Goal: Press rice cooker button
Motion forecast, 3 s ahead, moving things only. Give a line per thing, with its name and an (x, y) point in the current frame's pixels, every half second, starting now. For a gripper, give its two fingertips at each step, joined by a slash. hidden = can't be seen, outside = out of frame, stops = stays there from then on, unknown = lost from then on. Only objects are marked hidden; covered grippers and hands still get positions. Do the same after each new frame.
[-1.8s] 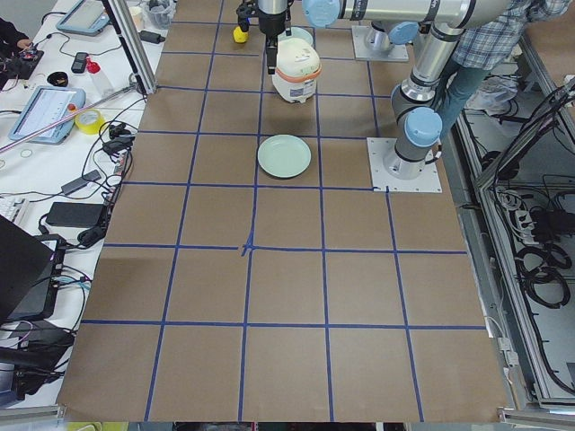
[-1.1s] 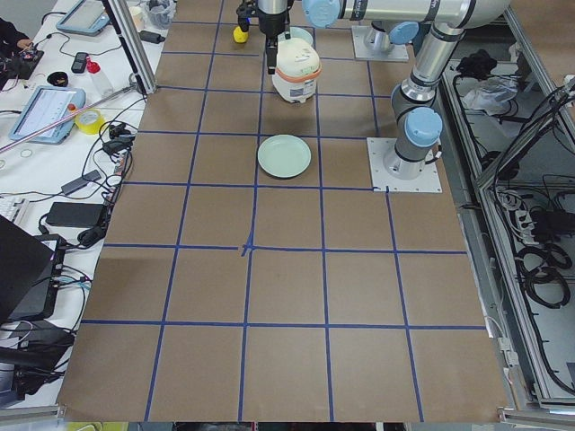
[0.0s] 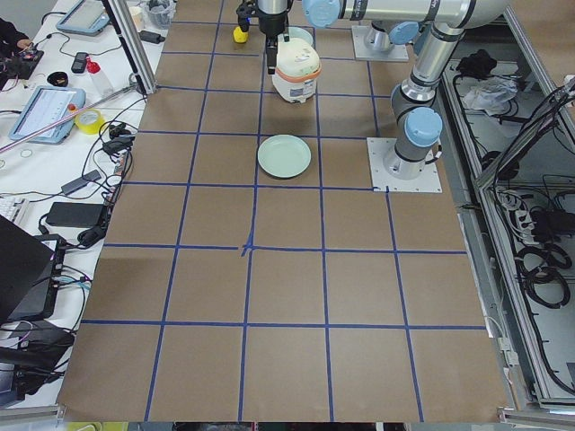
right gripper: (287, 42)/(287, 40) (284, 38)/(284, 36) (282, 34)/(282, 32) (280, 31)/(280, 29) (278, 29)/(278, 27) outside outside

